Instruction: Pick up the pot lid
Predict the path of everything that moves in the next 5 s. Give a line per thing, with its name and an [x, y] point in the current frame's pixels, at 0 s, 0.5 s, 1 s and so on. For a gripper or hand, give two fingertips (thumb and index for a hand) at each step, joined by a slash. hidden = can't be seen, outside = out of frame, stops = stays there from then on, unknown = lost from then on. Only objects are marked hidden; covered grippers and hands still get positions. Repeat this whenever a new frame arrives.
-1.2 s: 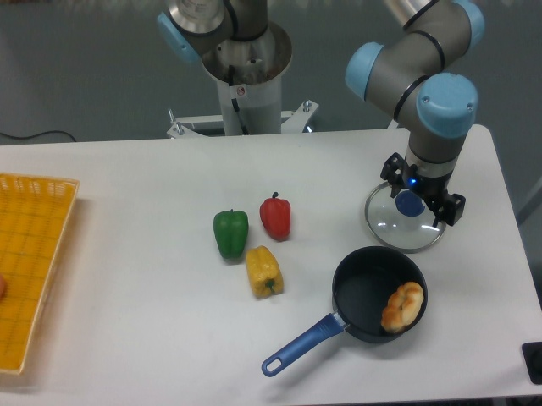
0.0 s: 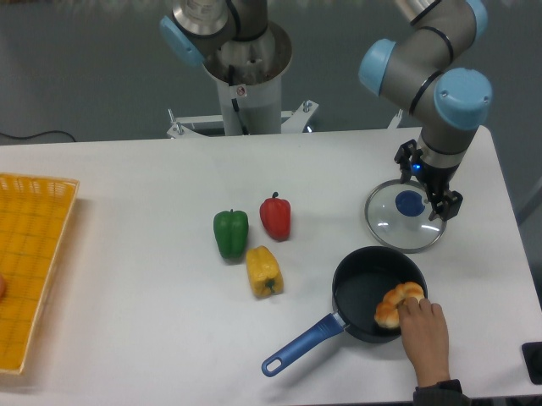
golden donut: [400, 305] [376, 287] [372, 289] stops
human hand: [400, 311]/[406, 299] [385, 316]/[388, 296] outside outside outside outside outside outside outside outside outside
gripper: [433, 215]/[406, 182] [426, 217]/[406, 181] [423, 222]/[404, 186] [421, 224]/[402, 189] [420, 219]/[403, 184] [420, 219]/[404, 184] [418, 221]/[403, 186] [417, 223]/[402, 188] [415, 223]/[402, 191] stops

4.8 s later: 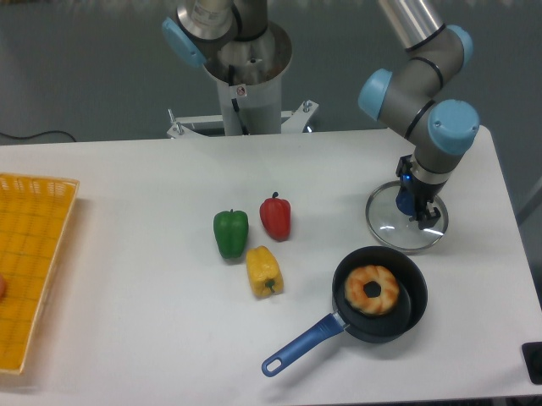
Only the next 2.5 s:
glass pot lid with blue knob: [407, 217] [409, 216] [414, 214] [417, 210] [419, 206] [421, 205]
gripper: [414, 220]/[404, 195] [414, 219]/[404, 196] [420, 217]/[409, 194] [423, 214]/[413, 193] [422, 213]/[414, 195] [430, 209]/[421, 191]

